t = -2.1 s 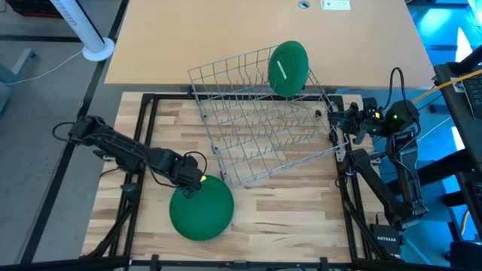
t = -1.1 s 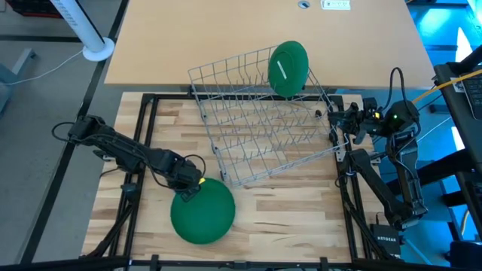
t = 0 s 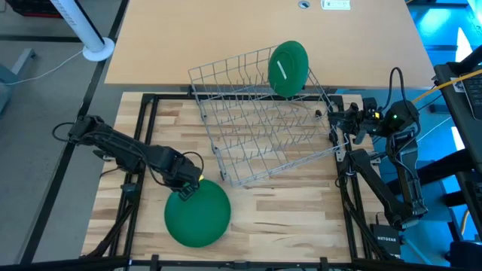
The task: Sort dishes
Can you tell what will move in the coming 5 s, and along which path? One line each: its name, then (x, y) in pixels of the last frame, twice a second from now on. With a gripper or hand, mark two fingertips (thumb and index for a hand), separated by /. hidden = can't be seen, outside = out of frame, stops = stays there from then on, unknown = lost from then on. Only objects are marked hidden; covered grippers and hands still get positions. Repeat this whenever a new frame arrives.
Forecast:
green plate: (197, 213) (204, 210) (205, 210) (205, 207) (205, 204) (209, 179) (214, 149) (219, 118) (224, 115) (229, 118) (230, 119)
robot's left gripper: (177, 187)/(177, 187) (180, 184)/(180, 184) (184, 183)/(184, 183) (186, 176)/(186, 176) (187, 173)/(187, 173) (197, 153)/(197, 153) (209, 125)/(209, 125) (208, 94)/(208, 94) (213, 107)/(213, 107) (216, 116)/(218, 120) (216, 116)/(219, 121)
robot's right gripper: (328, 118)/(328, 114) (328, 118)/(328, 114) (328, 120)/(327, 116) (331, 114)/(330, 111) (335, 110)/(333, 106) (335, 110)/(333, 106) (339, 102)/(337, 100) (341, 97)/(339, 96) (340, 100)/(338, 97) (336, 118)/(334, 112) (327, 95)/(325, 89)

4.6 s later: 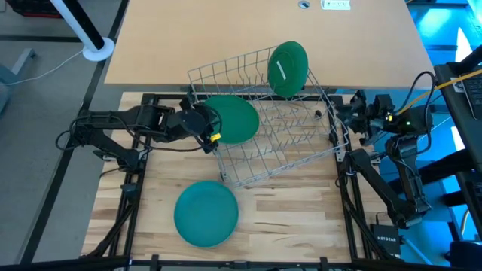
green plate: (230, 119) (230, 119) (230, 119) (230, 119) (230, 118) (232, 113) (234, 108) (231, 93) (245, 61) (248, 67) (251, 72)
robot's left gripper: (216, 116)/(219, 121) (216, 116)/(219, 121) (212, 118)/(215, 123) (207, 119)/(210, 124) (207, 119)/(210, 124) (207, 119)/(210, 124) (207, 119)/(210, 124) (207, 119)/(210, 124) (205, 120)/(209, 124) (203, 122)/(207, 126) (203, 124)/(207, 128)
robot's right gripper: (337, 114)/(335, 107) (319, 94)/(316, 87) (268, 123)/(265, 117) (249, 140)/(248, 133) (246, 141)/(246, 134) (246, 140)/(246, 134) (244, 136)/(244, 136) (234, 120)/(234, 120) (251, 69)/(252, 68) (260, 54)/(260, 54) (256, 67)/(256, 67)

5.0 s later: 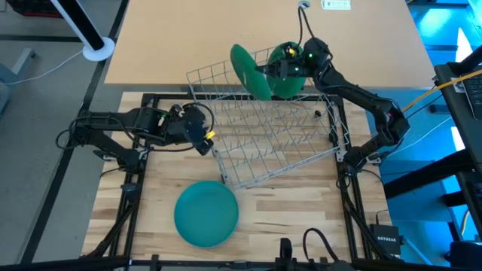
robot's left gripper: (203, 124)/(207, 128) (203, 124)/(207, 128) (203, 124)/(207, 128) (203, 124)/(207, 128) (204, 124)/(207, 128) (204, 123)/(207, 128) (200, 114)/(204, 118) (197, 117)/(202, 120) stops

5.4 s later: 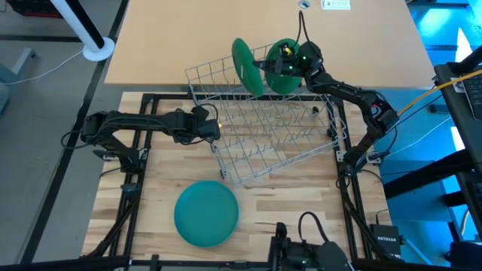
green plate: (248, 67) (250, 69) (253, 71) (254, 73) (257, 75) (260, 77) (262, 79) (263, 79) (260, 77) (258, 74) (255, 72)
robot's right gripper: (253, 63)/(253, 63) (258, 62)/(258, 62) (258, 66)/(259, 66) (258, 70)/(259, 71) (261, 62)/(263, 64) (269, 56)/(271, 57) (260, 66)/(263, 66) (260, 66)/(261, 66) (261, 59)/(261, 59) (260, 57)/(260, 57) (257, 56)/(258, 56)

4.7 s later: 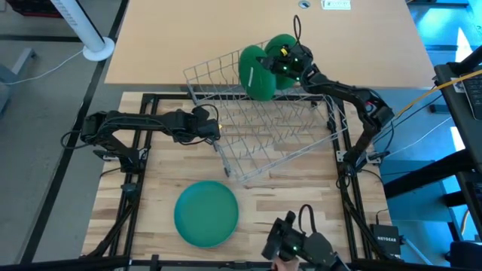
human hand: (274, 258)/(288, 254) (272, 257)/(286, 253) (277, 254)/(291, 251) (281, 248)/(296, 247) (284, 242)/(302, 244) (289, 237)/(310, 242) outside outside outside outside outside
robot's left gripper: (198, 122)/(202, 124) (197, 122)/(202, 124) (197, 122)/(202, 124) (197, 122)/(202, 124) (197, 121)/(202, 124) (197, 121)/(201, 124) (197, 125)/(201, 128) (180, 170)/(184, 173) (182, 189)/(186, 192) stops
robot's right gripper: (258, 56)/(258, 56) (257, 55)/(259, 56) (257, 55)/(260, 57) (260, 55)/(263, 57) (262, 50)/(267, 51) (270, 40)/(276, 40) (274, 37)/(279, 33) (268, 98)/(269, 91) (262, 130)/(261, 122) (261, 135)/(261, 128) (258, 133)/(258, 125)

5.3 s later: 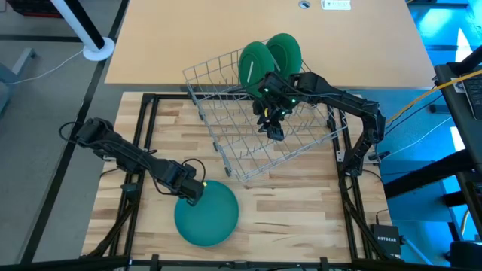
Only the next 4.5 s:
teal plate: (206, 213) (201, 206) (198, 200) (199, 202) (197, 207) (197, 210) (196, 212) (196, 213) (195, 216) (194, 222)
robot's left gripper: (183, 192)/(183, 192) (173, 183)/(173, 183) (175, 177)/(175, 177) (175, 178)/(175, 178) (174, 181)/(174, 181) (174, 183)/(174, 183) (173, 185)/(173, 185) (173, 185)/(173, 185) (173, 186)/(173, 186) (174, 191)/(174, 191)
robot's right gripper: (259, 133)/(258, 125) (258, 133)/(258, 125) (258, 133)/(258, 125) (258, 140)/(257, 134) (261, 166)/(256, 159) (256, 185)/(250, 178) (252, 196)/(245, 190) (252, 215)/(244, 210) (237, 217)/(230, 213) (233, 222)/(226, 218)

